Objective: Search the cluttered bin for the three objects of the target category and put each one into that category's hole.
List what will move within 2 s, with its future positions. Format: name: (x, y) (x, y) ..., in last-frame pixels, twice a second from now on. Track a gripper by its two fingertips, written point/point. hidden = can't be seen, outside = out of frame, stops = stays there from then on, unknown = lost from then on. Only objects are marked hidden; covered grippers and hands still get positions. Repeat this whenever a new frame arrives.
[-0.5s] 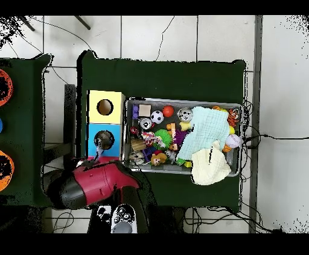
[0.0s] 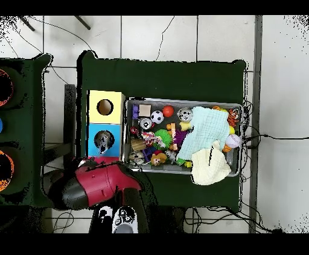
gripper: (99, 159)/(102, 160) (95, 159)/(105, 163) (95, 160)/(105, 163) (102, 155)/(112, 159) (123, 147)/(123, 147)

